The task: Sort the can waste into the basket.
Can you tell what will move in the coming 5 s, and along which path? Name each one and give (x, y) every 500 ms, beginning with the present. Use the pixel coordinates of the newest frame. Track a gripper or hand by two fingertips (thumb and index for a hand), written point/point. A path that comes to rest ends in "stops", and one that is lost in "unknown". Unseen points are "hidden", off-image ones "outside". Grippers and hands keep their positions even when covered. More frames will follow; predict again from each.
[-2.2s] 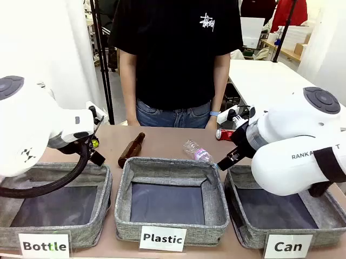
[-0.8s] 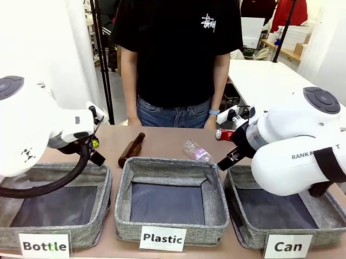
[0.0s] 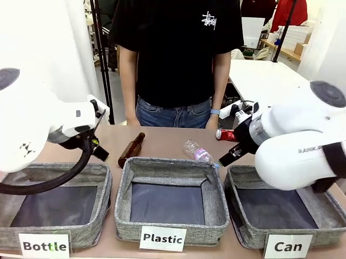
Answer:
brown glass bottle: hidden hidden (282, 150) (282, 150) (282, 150) (282, 150) (262, 131) (211, 106) (171, 100) (142, 118) (102, 159)
hand on the left: (139, 134)/(135, 142) (140, 134)/(135, 142) (140, 134)/(136, 142) (140, 134)/(136, 142) (140, 134)/(136, 142) (140, 133)/(135, 141) (143, 129)/(138, 136) (156, 114)/(153, 120) (163, 103)/(158, 111) (149, 112)/(141, 126) (112, 144)/(104, 161)
hand on the right: (205, 134)/(209, 143) (205, 135)/(209, 143) (205, 135)/(209, 144) (199, 129)/(203, 135) (209, 112)/(209, 119) (251, 140)/(260, 146) (254, 133)/(262, 141) (209, 101)/(204, 111) (185, 93)/(175, 105) (187, 102)/(182, 113) (197, 114)/(196, 122)
robot's left gripper: (107, 159)/(87, 147) (91, 143)/(77, 136) outside outside outside outside outside (51, 115)/(37, 117) (41, 110)/(26, 112) (62, 106)/(47, 109) outside
robot's right gripper: (239, 150)/(220, 162) (265, 146)/(251, 146) outside outside outside stops

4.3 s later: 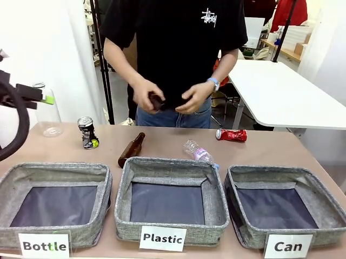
brown glass bottle: (157, 102) (118, 142) (79, 183) (59, 201) (52, 205) (38, 211) (31, 213) stops
large clear plastic bottle: (47, 110) (47, 110) (47, 110) (47, 110) (47, 110) (47, 110) (47, 110) (47, 110) (47, 110) (47, 110) (55, 96)
hand on the left: (164, 99)/(156, 112) (127, 131)/(119, 147) (90, 163)/(81, 182) (100, 159)/(92, 174) (140, 130)/(134, 138) (132, 128)/(127, 135) (129, 129)/(124, 137) (125, 129)/(120, 137) (104, 113)/(95, 111) (61, 105)/(47, 103) (61, 93)/(42, 92)
hand on the right: (183, 97)/(176, 110) (193, 109)/(190, 119) (203, 122)/(205, 128) (210, 128)/(213, 134) (214, 130)/(217, 137) (199, 131)/(203, 139) (194, 132)/(197, 140) (195, 133)/(198, 141) (197, 134)/(200, 142) (200, 134)/(204, 142) (202, 135)/(205, 143)
robot's left gripper: (53, 102)/(38, 106) (37, 111)/(28, 115) outside outside outside/(2, 119) (63, 132)/(53, 130) (75, 129)/(62, 128) (76, 129)/(62, 128) (77, 134)/(67, 130) (51, 150)/(51, 143) outside

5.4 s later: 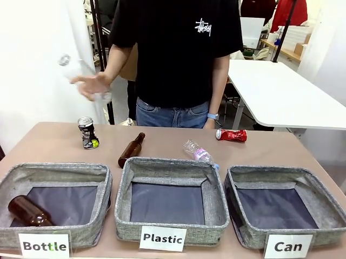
large clear plastic bottle: (85, 79) (148, 105) (175, 142) (171, 178) (169, 196) (168, 210) stops
hand on the left: (91, 80)/(71, 82) (151, 96)/(161, 113) (178, 126)/(187, 144) (182, 149)/(187, 160) (180, 133)/(181, 144) (175, 120)/(172, 132) (158, 124)/(154, 134) (140, 128)/(136, 137) (133, 129)/(128, 137) stops
hand on the right: (203, 136)/(206, 144) (206, 135)/(209, 143) (207, 134)/(210, 142) (208, 134)/(211, 142) (207, 134)/(210, 142) (206, 134)/(209, 142) (201, 133)/(204, 141) (196, 132)/(199, 140) (194, 132)/(197, 140) (193, 130)/(195, 137) (186, 120)/(186, 125)
robot's left gripper: outside outside (27, 105)/(30, 100) (62, 114)/(62, 108) (57, 124)/(59, 111) (58, 132)/(61, 118) (74, 144)/(76, 131) (80, 143)/(83, 131) (89, 143)/(92, 132) (91, 144)/(97, 133) (101, 140)/(102, 138)

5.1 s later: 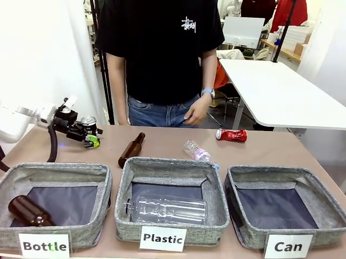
black and green can: (90, 132) (92, 131) (86, 126) (38, 126) (20, 151) (26, 149) (60, 139) (96, 140) (157, 136) (205, 149) (250, 166)
small plastic bottle with pink label: (200, 154) (200, 154) (201, 155) (197, 141) (193, 132) (184, 160) (159, 187) stops
hand on the left: (130, 129)/(126, 138) (134, 129)/(129, 138) (138, 131)/(134, 140) (139, 133)/(135, 141) (139, 133)/(135, 141) (139, 132)/(135, 140) (138, 132)/(134, 140) (135, 131)/(131, 140) (131, 130)/(126, 138) outside outside
hand on the right: (185, 118)/(184, 123) (195, 128)/(207, 140) (185, 157)/(201, 161) (194, 131)/(202, 152) (199, 123)/(197, 149) (198, 141)/(202, 173) (195, 139)/(193, 170) (198, 128)/(185, 140) (202, 132)/(203, 141) outside outside
robot's left gripper: (101, 139)/(103, 136) (102, 138)/(103, 136) (98, 134)/(99, 133) (58, 134)/(59, 133) (34, 172)/(36, 170) (40, 165)/(42, 163) (85, 154)/(86, 151) (104, 155)/(105, 153) (157, 154)/(157, 152) (259, 147)/(259, 144) (289, 180)/(290, 178)

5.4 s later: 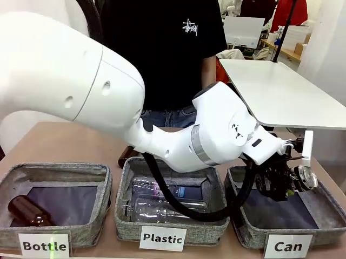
black and green can: (287, 180) (290, 195) (285, 218) (287, 220) (289, 223) stops
brown glass bottle: (131, 151) (131, 151) (131, 151) (131, 151) (131, 151) (131, 147) (128, 138) (122, 139) (98, 178) (83, 201) (81, 200)
hand on the left: outside outside outside outside (144, 153)/(135, 157) (143, 146)/(134, 153) (141, 134)/(127, 139) (135, 132)/(119, 136) (113, 167)/(105, 177) (99, 186)/(97, 201) (92, 181)/(92, 196)
robot's left gripper: (294, 200)/(295, 189) (297, 202)/(299, 186) (296, 201)/(299, 174) (249, 164)/(247, 147) (97, 109)/(106, 109) outside/(9, 129) outside/(2, 132) outside/(3, 131) outside outside outside
robot's right gripper: outside outside outside outside outside (318, 145)/(332, 118) (317, 145)/(330, 117) stops

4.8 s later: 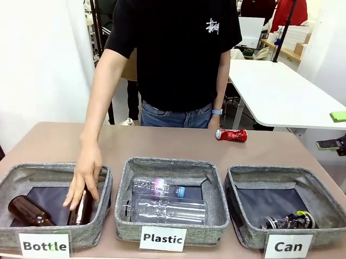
hand on the left: (97, 183)/(97, 200) (86, 174)/(85, 190) (87, 148)/(83, 164) (112, 123)/(107, 133) (134, 126)/(129, 134) (130, 129)/(126, 137) (131, 131)/(127, 139) (135, 130)/(131, 138) (140, 129)/(135, 138) (144, 129)/(139, 138) (145, 129)/(140, 138)
hand on the right: (208, 133)/(211, 141) (204, 132)/(207, 140) (199, 132)/(202, 140) (194, 132)/(197, 141) (192, 132)/(195, 141) (195, 135)/(198, 143) (197, 137)/(200, 145) (198, 135)/(201, 144) (201, 135)/(204, 144) (204, 135)/(207, 143) (204, 134)/(207, 142)
robot's left gripper: outside outside/(7, 128) (27, 142)/(34, 148) outside (20, 137)/(27, 143) (44, 149)/(45, 155) (43, 147)/(44, 152) stops
robot's right gripper: (317, 145)/(330, 117) (294, 125)/(292, 105) (269, 100)/(252, 98) (275, 107)/(258, 106) (256, 117)/(242, 122) (243, 116)/(233, 125) (241, 120)/(236, 133) (235, 122)/(235, 136) (229, 129)/(230, 142) (229, 135)/(230, 144) (229, 139)/(229, 143)

